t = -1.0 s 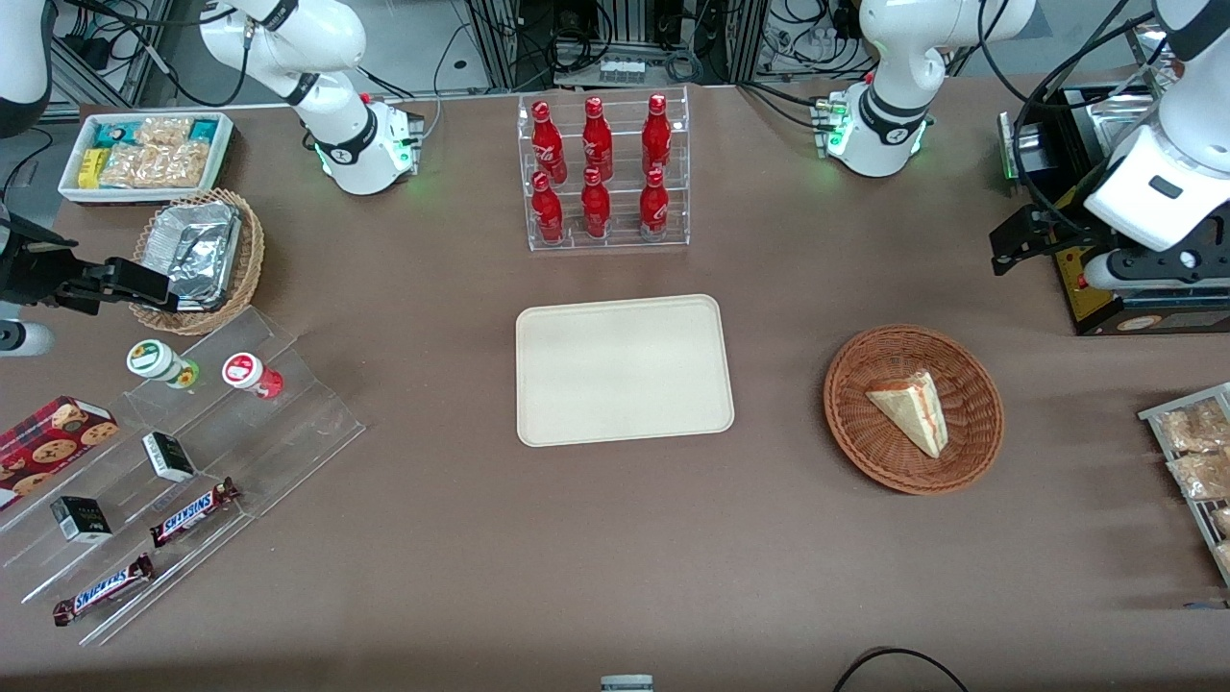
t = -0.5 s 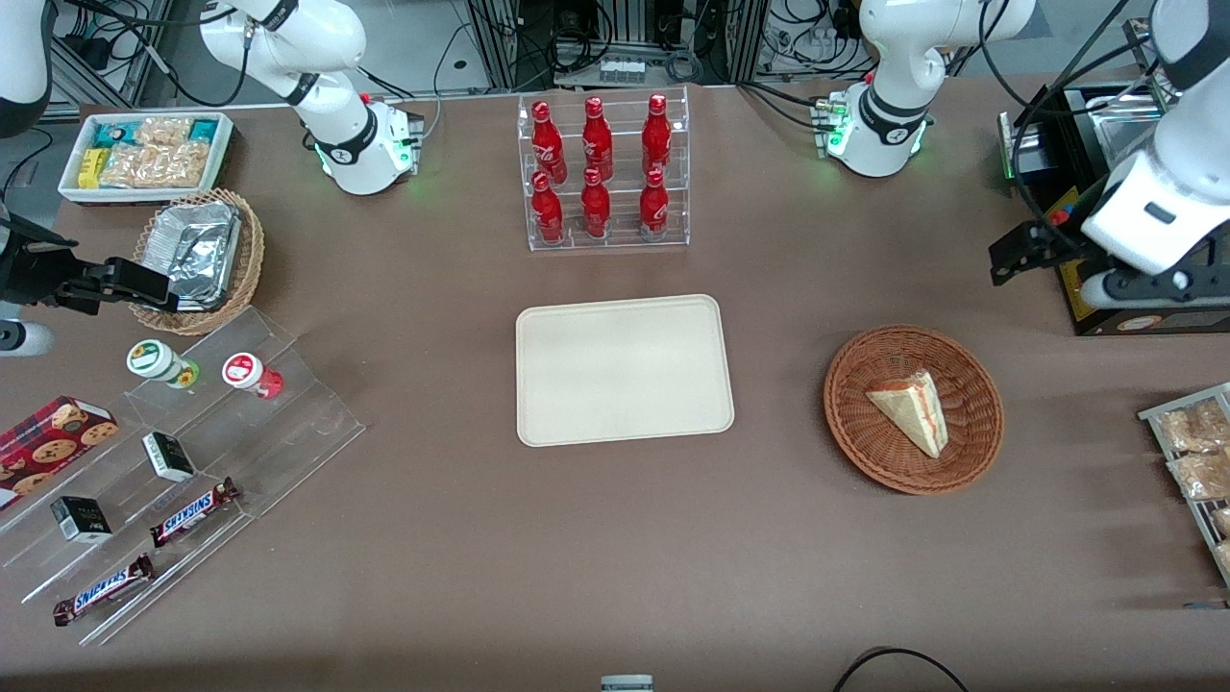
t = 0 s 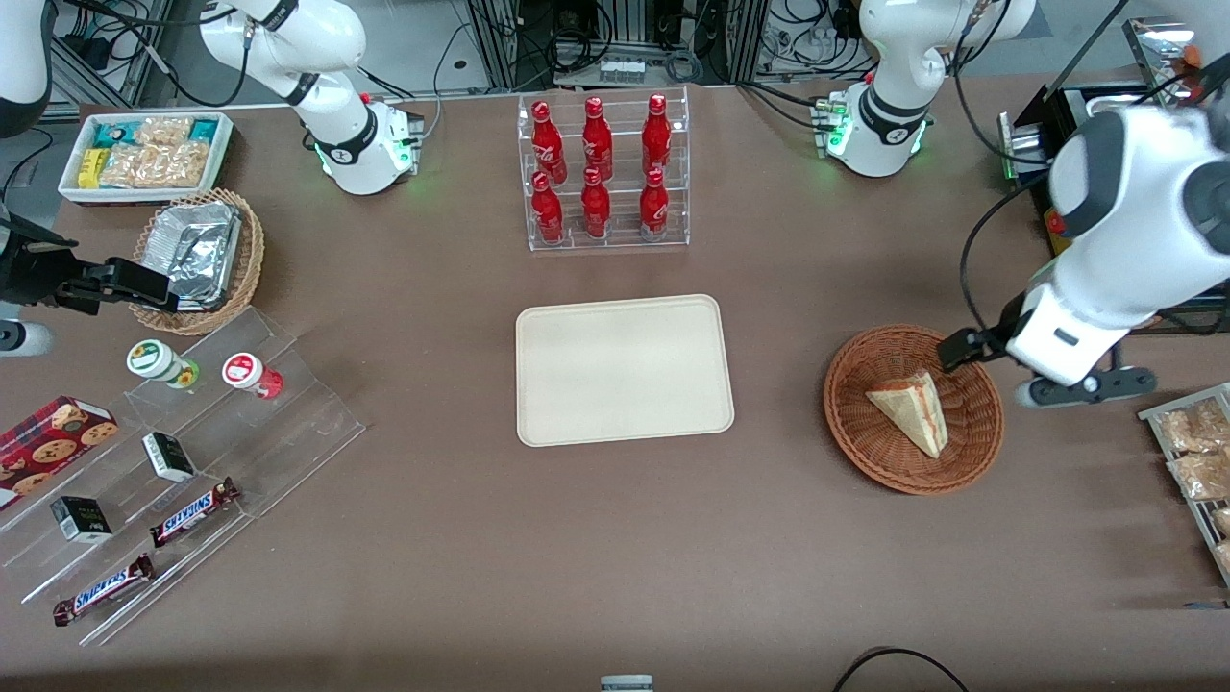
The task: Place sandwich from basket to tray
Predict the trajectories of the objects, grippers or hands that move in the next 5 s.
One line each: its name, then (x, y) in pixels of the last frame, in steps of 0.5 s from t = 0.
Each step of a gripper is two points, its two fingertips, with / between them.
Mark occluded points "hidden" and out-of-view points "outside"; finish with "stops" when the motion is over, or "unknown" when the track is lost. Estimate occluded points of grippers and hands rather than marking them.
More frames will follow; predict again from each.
triangular sandwich: (913, 409) (913, 409) (913, 409) (913, 409) (913, 409) (918, 409) (886, 400) (772, 377) (647, 359) (621, 354) (619, 354)
gripper: (946, 367)/(1013, 358) (913, 392)/(967, 373) (906, 405)/(952, 381) (897, 406)/(940, 381) (894, 408)/(932, 386) (910, 405)/(920, 399) (902, 377)/(911, 374) (750, 339)/(759, 337) (635, 329)/(643, 329) (616, 330)/(624, 330) (614, 333)/(625, 333)

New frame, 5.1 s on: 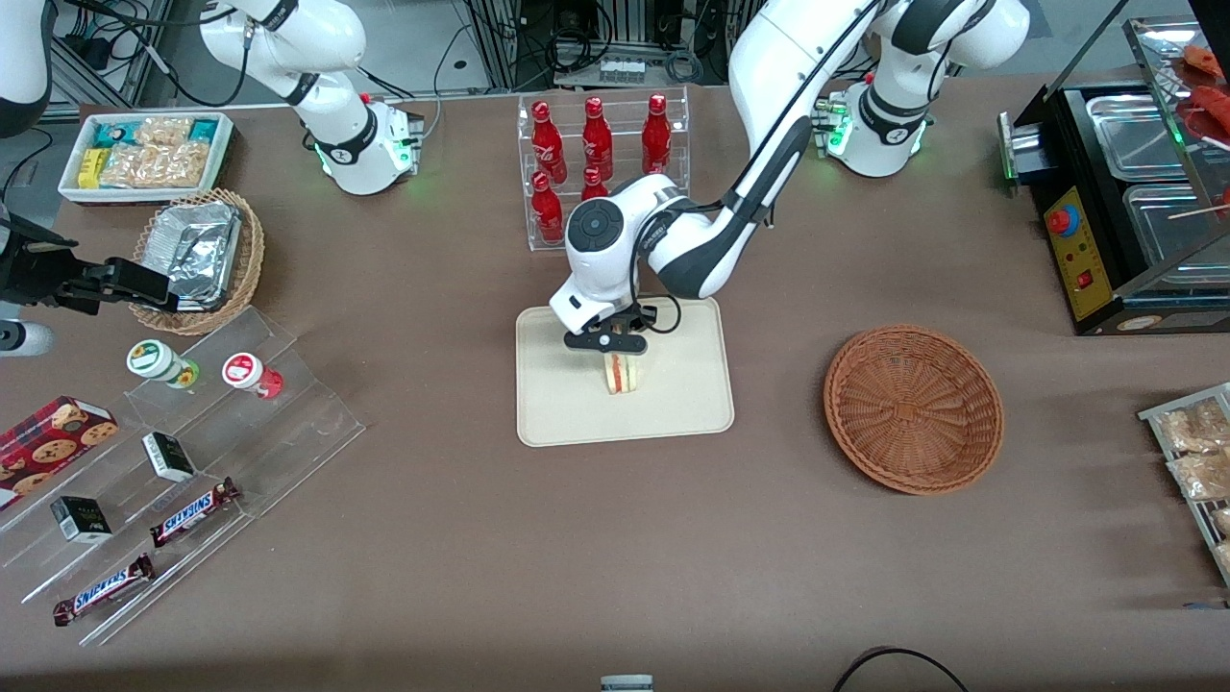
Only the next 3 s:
gripper: (612, 333)/(627, 334) (608, 335)/(658, 334) (683, 327)/(746, 316) (809, 300)/(882, 289) (939, 270)/(1020, 270) (1006, 258)/(1088, 264) (1008, 258)/(1092, 264)

